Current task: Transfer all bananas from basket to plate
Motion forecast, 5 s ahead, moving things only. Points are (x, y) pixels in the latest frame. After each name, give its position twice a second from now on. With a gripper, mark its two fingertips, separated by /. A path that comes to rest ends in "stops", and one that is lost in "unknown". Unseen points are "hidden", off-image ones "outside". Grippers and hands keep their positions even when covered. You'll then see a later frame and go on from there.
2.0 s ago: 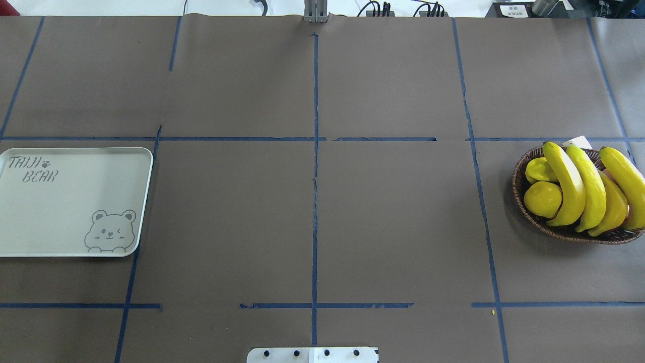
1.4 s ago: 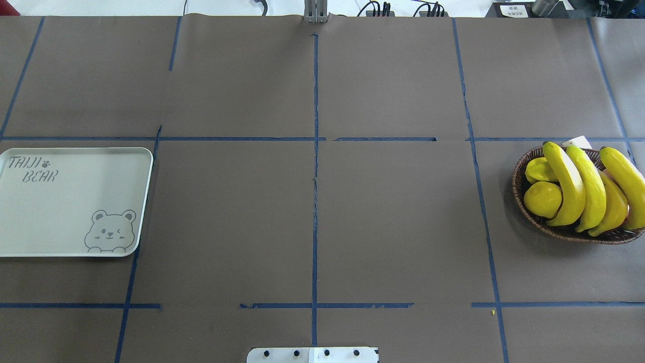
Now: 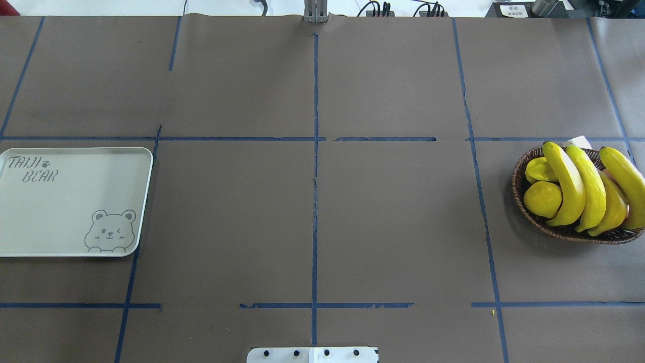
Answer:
yellow banana: (628, 185) (628, 185) (628, 185) (628, 185) (628, 185) (628, 183) (635, 180) (642, 176) (640, 178) (616, 172) (539, 141)
robot's right gripper: outside (642, 169)/outside (630, 189)/outside (629, 197)/outside (630, 202)/outside (629, 202)/outside (638, 200)/outside outside outside (641, 206)/outside (520, 146)/(536, 142)

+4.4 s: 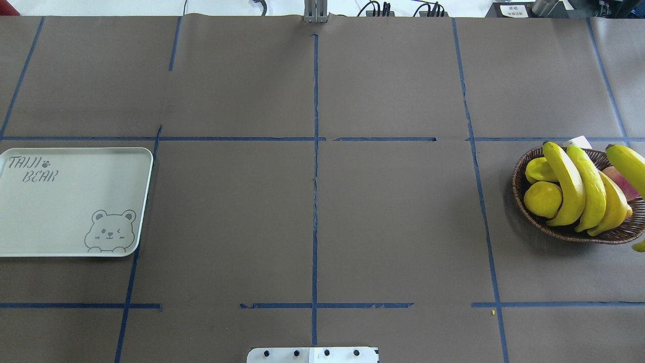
yellow banana: (637, 183) (560, 144) (483, 147) (407, 156) (330, 165) (310, 167) (306, 167) (306, 167) (305, 167) (292, 169) (275, 170)
robot's left gripper: outside outside outside (13, 93)/(43, 78) (120, 97)/(145, 73) (215, 103)/(236, 68) (278, 124)/(301, 90) (290, 146)/(315, 115) (299, 159)/(323, 131) (308, 155)/(320, 142) (305, 152)/(316, 138)
robot's right gripper: outside (565, 160)/(580, 155) (434, 138)/(452, 137) (362, 154)/(380, 156) (307, 182)/(326, 185) (299, 186)/(318, 189) (294, 185)/(314, 188) (293, 185)/(313, 188) (294, 184)/(313, 187) (293, 184)/(313, 187) (284, 180)/(328, 187)

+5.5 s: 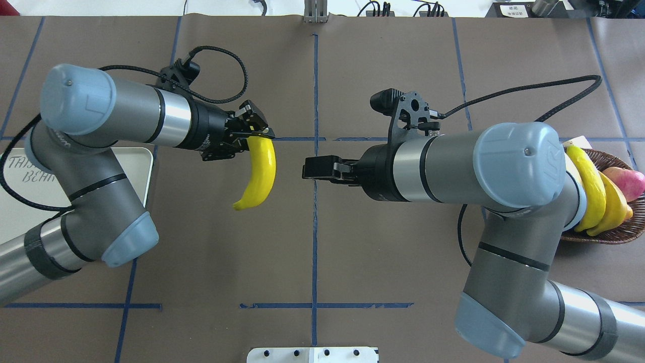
yellow banana: (259, 171) (152, 171) (67, 169) (25, 169) (13, 179) (20, 189) stops
robot's left gripper: (257, 146)/(270, 135) (157, 152)/(173, 145) (59, 147)/(77, 143) (25, 154)/(44, 150) (12, 167)/(31, 163) (6, 177)/(37, 170) (2, 172)/(46, 162) (14, 135)/(57, 124) (21, 130)/(63, 118) stops
robot's right gripper: (307, 171)/(349, 178) (345, 159)/(385, 169) (371, 149)/(410, 160) (372, 149)/(411, 160) (373, 150)/(412, 161) (375, 151)/(414, 162) (390, 141)/(431, 151) (482, 138)/(524, 138) (551, 147)/(592, 146) (585, 178)/(621, 174) (594, 190)/(620, 185)

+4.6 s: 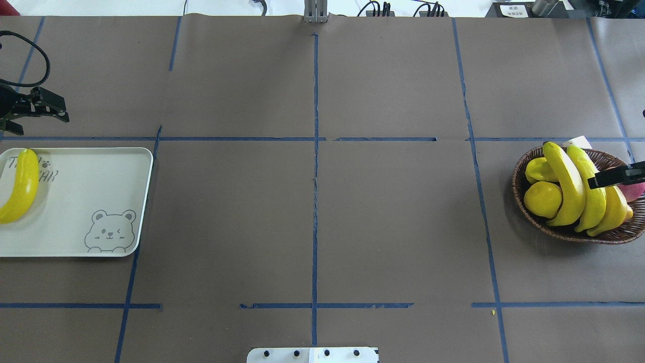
yellow banana: (590, 189) (590, 189) (590, 189) (590, 189) (590, 188) (590, 188) (590, 188) (591, 188) (591, 187) (604, 183) (621, 178)
robot's right gripper: (590, 184)/(625, 179) (593, 191)/(618, 186) (589, 194)/(613, 190) (582, 199)/(604, 194) (584, 201)/(605, 196) (584, 201)/(603, 197) (585, 202)/(604, 198) (586, 202)/(605, 198) (587, 201)/(603, 198) (598, 198)/(613, 195) (620, 190)/(634, 190)

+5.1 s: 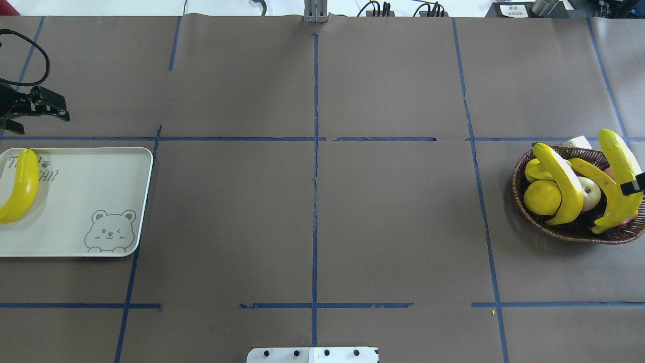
yellow banana: (623, 177) (582, 153) (474, 124) (418, 143) (362, 162) (318, 178) (316, 178) (316, 178) (314, 177) (309, 173) (303, 170)
robot's left gripper: (24, 129)/(66, 118) (49, 124)/(90, 114) (148, 123)/(185, 108) (211, 121)/(239, 95) (257, 135)/(285, 110) (288, 160)/(318, 138) (305, 176)/(337, 155) (309, 178)/(339, 158) (321, 173)/(335, 165) (320, 172)/(333, 164) (311, 163)/(324, 155)
robot's right gripper: (622, 190)/(636, 190) (584, 163)/(597, 162) (469, 137)/(483, 137) (376, 153)/(392, 155) (325, 185)/(341, 186) (310, 197)/(327, 197) (308, 197)/(325, 197) (308, 197)/(326, 197) (308, 197)/(326, 197) (305, 196)/(327, 196) (298, 193)/(340, 193)

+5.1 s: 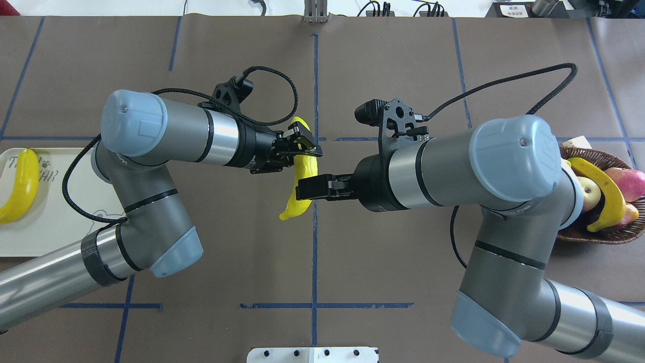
yellow banana: (302, 169) (235, 173) (168, 176) (108, 179) (83, 184) (57, 188) (49, 188) stops
robot's left gripper: (308, 161)/(321, 153) (266, 145)/(278, 137) (185, 146)/(199, 140) (103, 172)/(118, 167) (60, 179)/(76, 175) (47, 178)/(64, 175) (30, 172)/(67, 167) (35, 154)/(78, 147) (72, 146)/(112, 139) (99, 139)/(137, 129) (108, 140)/(147, 130)
robot's right gripper: (299, 193)/(341, 193) (322, 199)/(364, 198) (361, 193)/(400, 194) (366, 188)/(405, 190) (366, 188)/(406, 190) (366, 189)/(406, 190) (367, 187)/(407, 189) (411, 173)/(449, 177) (473, 177)/(511, 178) (520, 180)/(558, 176) (556, 173)/(593, 164)

